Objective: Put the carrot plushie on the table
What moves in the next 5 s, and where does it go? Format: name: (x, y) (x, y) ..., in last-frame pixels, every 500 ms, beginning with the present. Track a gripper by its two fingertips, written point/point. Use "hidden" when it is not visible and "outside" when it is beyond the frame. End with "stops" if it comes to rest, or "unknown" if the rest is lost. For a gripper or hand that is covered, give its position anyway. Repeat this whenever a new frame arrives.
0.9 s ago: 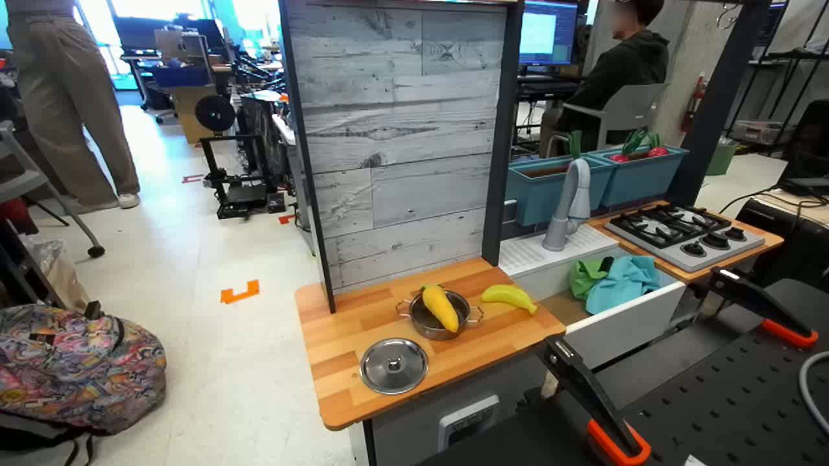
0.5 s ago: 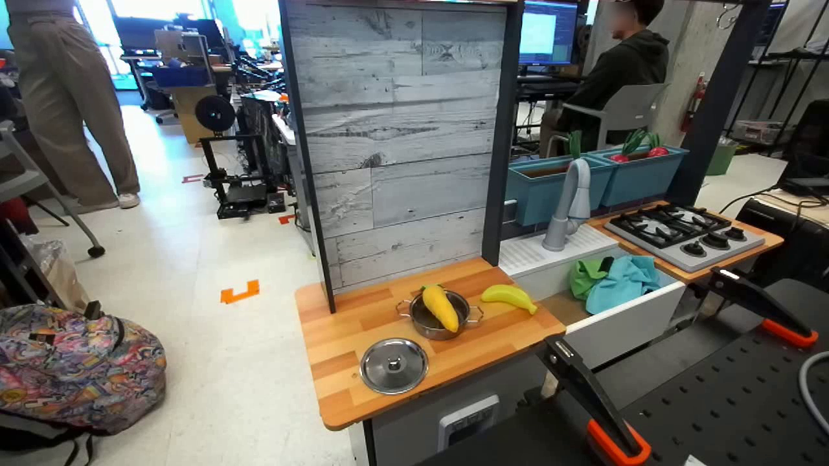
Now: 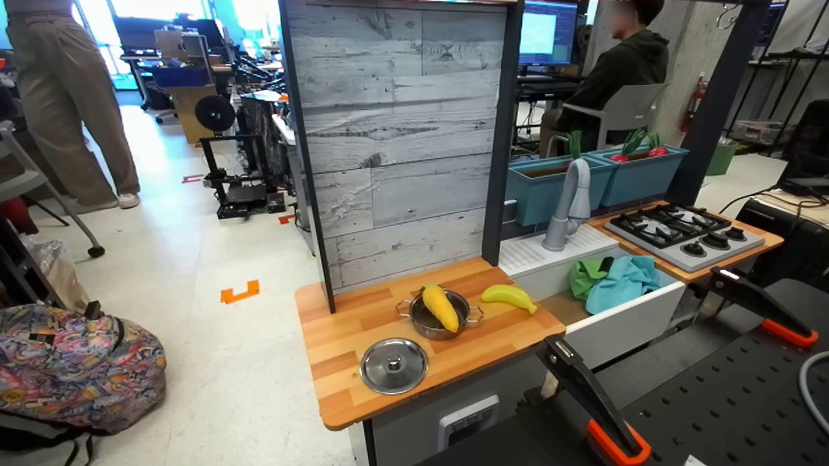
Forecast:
gripper: outside outside outside outside outside (708, 87)/(645, 97) (619, 198)/(567, 206) (559, 256)/(512, 266) (553, 261)/(506, 272) (547, 262)/(499, 272) (517, 281)/(469, 292)

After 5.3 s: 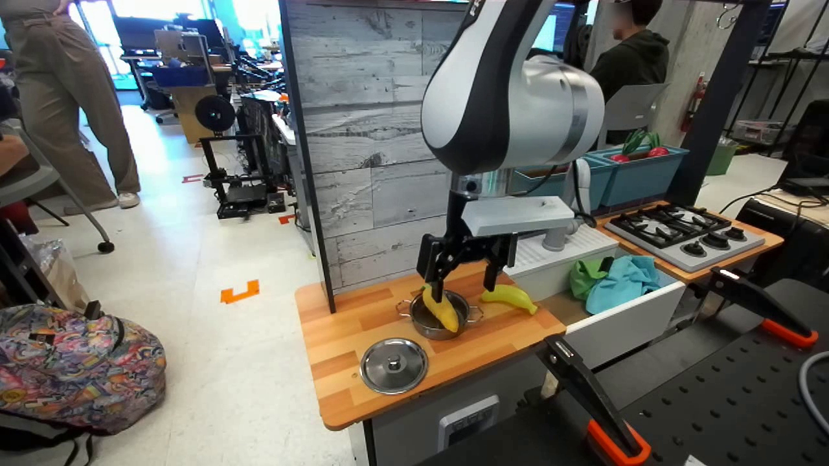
orange carrot plushie: (440, 308) (442, 309) (440, 308) (435, 302) (451, 263) (496, 243) (501, 254) (477, 267) (466, 272) stops
gripper: (487, 289)/(440, 299) (460, 302)/(424, 310) (438, 305)/(436, 305) (436, 297)/(436, 297) (454, 259)/(454, 259) (496, 241)/(496, 241) (503, 252)/(503, 252) (479, 263)/(479, 263) (460, 267)/(460, 267) (466, 278)/(452, 273) (475, 280)/(432, 267)

